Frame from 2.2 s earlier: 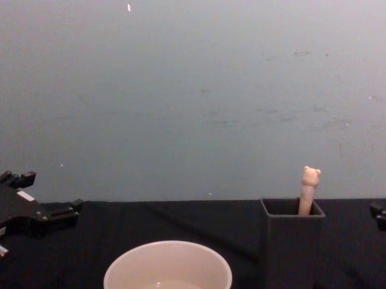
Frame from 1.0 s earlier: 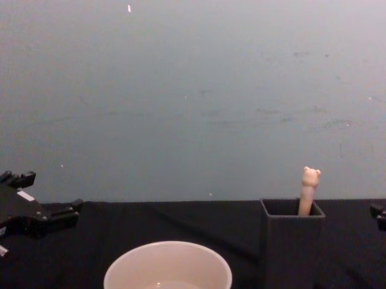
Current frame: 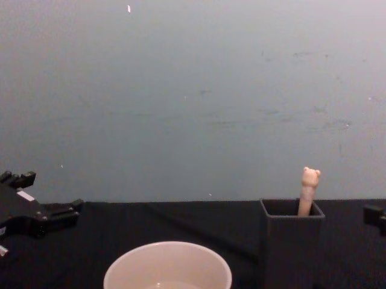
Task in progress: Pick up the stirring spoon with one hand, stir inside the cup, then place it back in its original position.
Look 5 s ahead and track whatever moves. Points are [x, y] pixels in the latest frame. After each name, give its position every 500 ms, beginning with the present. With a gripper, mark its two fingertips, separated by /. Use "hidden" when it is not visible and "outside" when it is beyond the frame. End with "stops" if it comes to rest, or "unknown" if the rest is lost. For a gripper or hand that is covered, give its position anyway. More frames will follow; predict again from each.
spoon with bear-shaped handle: [299, 232] [299, 232] [299, 232] [299, 232] [299, 232] [299, 232] [299, 232] [300, 232] [302, 232] [303, 222] [303, 197]
robot's right gripper: [368, 213]/outside [332, 200]/[371, 182] [308, 194]/[346, 179] [292, 187]/[330, 173] [289, 187]/[326, 174] [289, 186]/[326, 173] [291, 185]/[323, 174] [301, 181]/[315, 177] [305, 181]/[314, 178] [304, 174]/[312, 172] [310, 143]/[318, 143]

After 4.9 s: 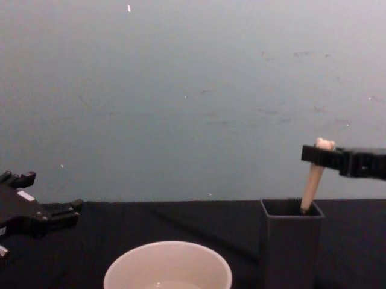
spoon with bear-shaped handle: [303, 208] [303, 157] [294, 123] [266, 135] [233, 182] [213, 217] [197, 244] [177, 263] [164, 259] [169, 243] [189, 238]
robot's right gripper: [309, 152]/[317, 152] [314, 98]/[322, 99] [312, 54]/[321, 56] [274, 73]/[283, 75] [236, 120]/[245, 120] [209, 156]/[218, 153] [195, 185]/[204, 180] [164, 207]/[174, 200] [149, 202]/[160, 196] [162, 189]/[172, 185] [187, 187]/[197, 183]

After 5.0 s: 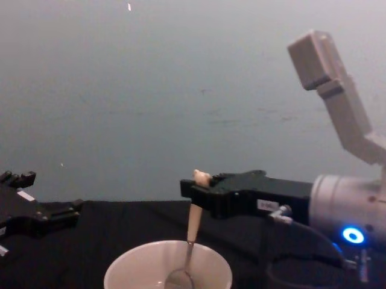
spoon with bear-shaped handle: [189, 238] [209, 241] [203, 260] [176, 260] [174, 251] [189, 235] [191, 236] [183, 250] [175, 263] [165, 256] [172, 246]
robot's right gripper: [187, 187]/[197, 183] [208, 186]/[217, 182] [201, 201]/[210, 195] [172, 207]/[182, 201] [157, 195]/[167, 190] [177, 180]/[187, 176] [207, 178]/[216, 174] [209, 190]/[218, 185] [181, 206]/[190, 200] [162, 198]/[172, 193] [168, 194]/[178, 189]

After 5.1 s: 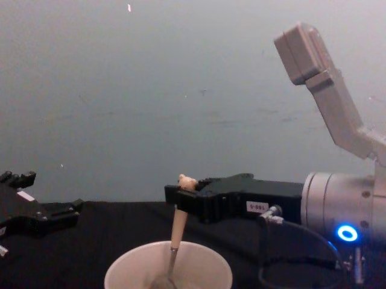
spoon with bear-shaped handle: [174, 244] [189, 239] [192, 236] [191, 226] [193, 211] [211, 189] [240, 162] [269, 135] [296, 125] [311, 139] [310, 165]
robot's right gripper: [172, 193]/[182, 188] [192, 187]/[201, 183] [192, 180]/[202, 176] [191, 173]/[200, 170] [193, 164]/[203, 161] [215, 128]/[225, 127] [252, 89]/[261, 90] [287, 72]/[295, 73] [314, 68]/[322, 70] [330, 82]/[338, 83] [319, 115]/[328, 114]

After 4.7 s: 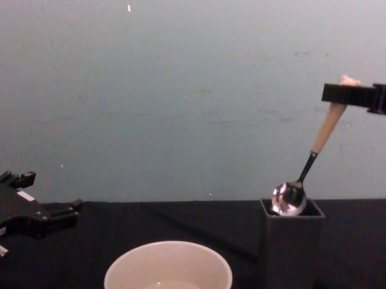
spoon with bear-shaped handle: [315, 148] [307, 175] [299, 203] [295, 224] [295, 232] stops
robot's right gripper: [329, 95]/[337, 95] [310, 133]/[319, 131] [298, 160]/[307, 158] [296, 175]/[304, 173] [295, 186]/[303, 183] [293, 191]/[302, 188] [294, 191]/[302, 189] [288, 195]/[304, 190] [279, 196]/[313, 186] [277, 192]/[315, 181] [309, 119]/[353, 118]

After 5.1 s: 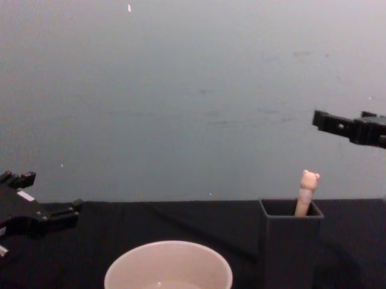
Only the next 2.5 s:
robot's right gripper: [320, 120]/[366, 119] [338, 183]/outside [341, 206]/outside stops

